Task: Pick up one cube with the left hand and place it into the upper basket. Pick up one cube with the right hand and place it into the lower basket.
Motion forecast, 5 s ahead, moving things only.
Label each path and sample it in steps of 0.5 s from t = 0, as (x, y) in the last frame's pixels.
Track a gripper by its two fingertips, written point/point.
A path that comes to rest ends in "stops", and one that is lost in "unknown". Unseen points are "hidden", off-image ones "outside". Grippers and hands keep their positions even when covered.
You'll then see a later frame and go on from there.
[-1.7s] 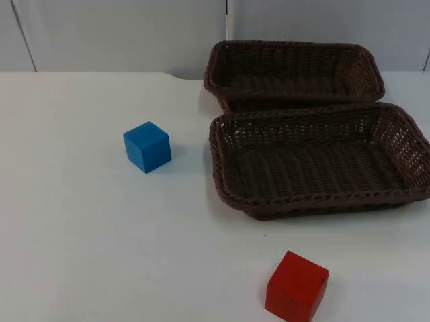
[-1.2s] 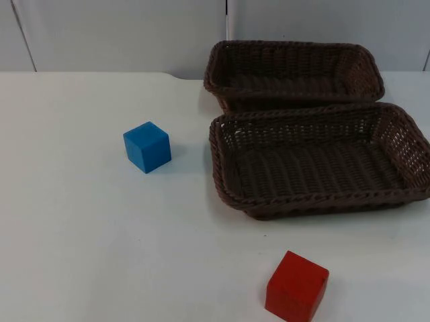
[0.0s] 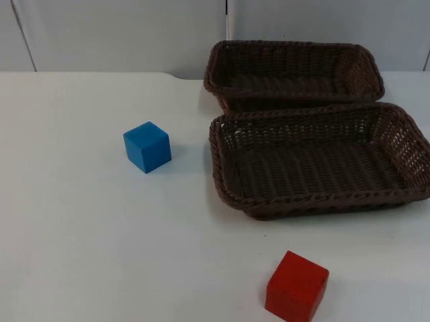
robot's left gripper: outside outside outside/(22, 146) outside/(61, 122) (28, 78)/(98, 85) (100, 101)/(173, 122) (190, 148)/(269, 187) (263, 209)/(346, 261) (273, 244)/(351, 290) (276, 271)/(348, 310) (289, 274)/(359, 310)

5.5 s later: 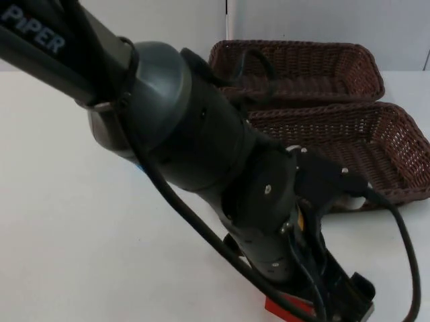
red cube: (297, 286) (297, 287) (300, 281) (312, 237) (329, 173) (327, 171) (310, 153) (285, 108) (270, 71) (264, 49) (261, 66)
robot's left gripper: (282, 280)/(347, 321) (280, 283)/outside (293, 292)/(326, 316) (313, 230)/(354, 253) (329, 172)/(376, 192) (329, 169)/(375, 190) (329, 166)/(374, 187) (265, 99)/(304, 109) (283, 70)/(316, 78) (277, 39)/(304, 38) (260, 47)/(284, 47)

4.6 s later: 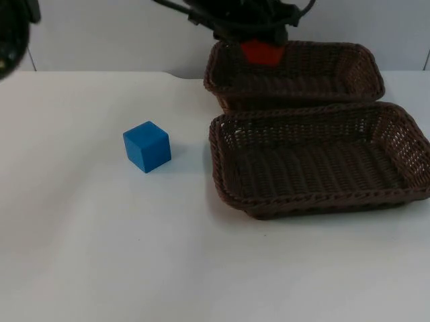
red cube: (263, 44) (260, 71) (265, 81) (270, 82) stops
robot's left gripper: (268, 42)/(294, 41) (259, 55)/(283, 56) (257, 75)/(280, 77) (253, 77)/(290, 78) (262, 35)/(308, 33) outside/(300, 0) (238, 1)/(290, 4) outside outside (123, 29)/(192, 36) (51, 48)/(130, 57)

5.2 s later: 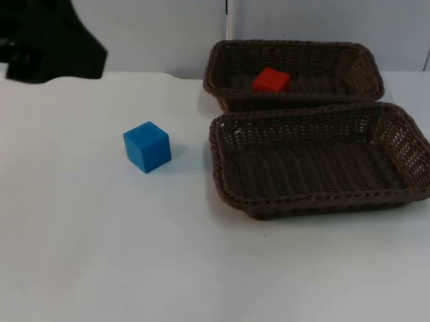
robot's left gripper: (22, 54)/(105, 63) outside/(55, 95) outside/(52, 99) outside/(52, 100) outside/(52, 99) outside/(51, 106) stops
robot's right gripper: outside outside outside outside outside outside outside (328, 40)/(378, 26) (206, 63)/(253, 45) (161, 106)/(206, 88) (137, 111)/(182, 95)

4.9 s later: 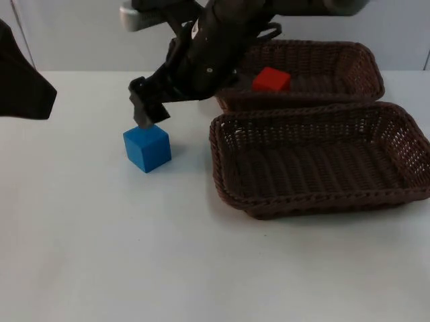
blue cube: (147, 146) (147, 146) (147, 146) (147, 146) (149, 103) (151, 60) (172, 36) (198, 19) (245, 32) (304, 62) (354, 98)
robot's right gripper: (143, 112)/(188, 96) (124, 122)/(168, 108) (121, 146)/(162, 131) (122, 144)/(159, 131) (127, 124)/(151, 116) (129, 54)/(157, 46) (152, 42)/(180, 33) (166, 3)/outside (200, 22)/(229, 9) (299, 62)/(326, 52) (340, 109)/(367, 99)

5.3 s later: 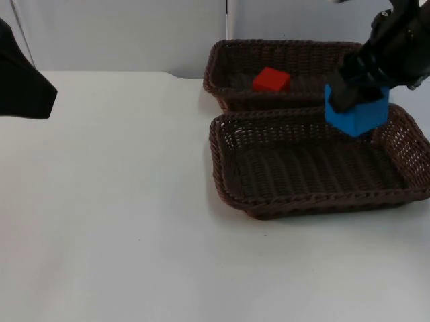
blue cube: (357, 103) (338, 136) (329, 165) (330, 166) (331, 168) stops
robot's left gripper: outside/(51, 105) outside/(53, 100) outside/(53, 98) outside/(54, 97) outside/(54, 96) outside/(54, 97) outside outside outside outside outside
robot's right gripper: (336, 103)/(364, 94) (316, 138)/(343, 131) (309, 162)/(334, 155) (302, 160)/(341, 151) (327, 82)/(377, 74) (359, 19)/(415, 12) outside outside outside outside outside

